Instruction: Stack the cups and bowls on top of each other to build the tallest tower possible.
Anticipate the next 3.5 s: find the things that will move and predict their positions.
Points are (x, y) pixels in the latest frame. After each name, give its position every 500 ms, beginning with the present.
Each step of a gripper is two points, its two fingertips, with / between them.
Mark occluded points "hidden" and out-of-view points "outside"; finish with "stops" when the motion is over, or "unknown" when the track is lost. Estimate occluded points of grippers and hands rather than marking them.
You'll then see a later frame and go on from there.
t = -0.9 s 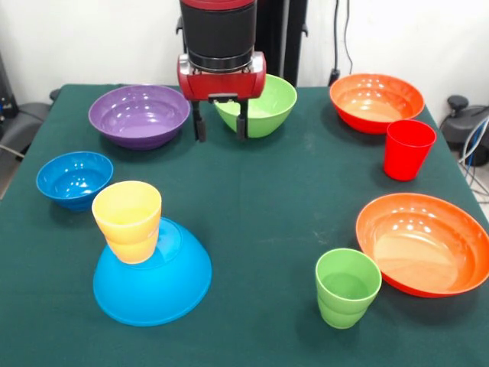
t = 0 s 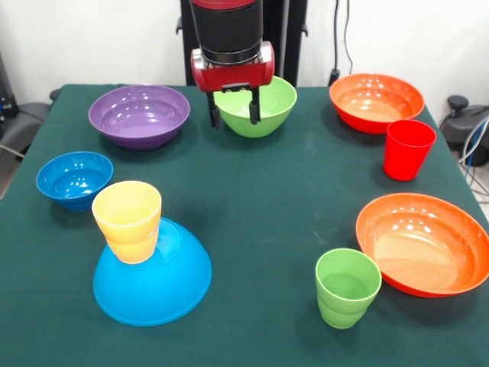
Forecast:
gripper: (252, 122)/(224, 125) (251, 117)/(225, 121) (254, 115)/(229, 120) (258, 116)/(232, 121) (253, 118)/(228, 124) (249, 115)/(223, 120) (245, 108)/(220, 113) (252, 109)/(228, 115)

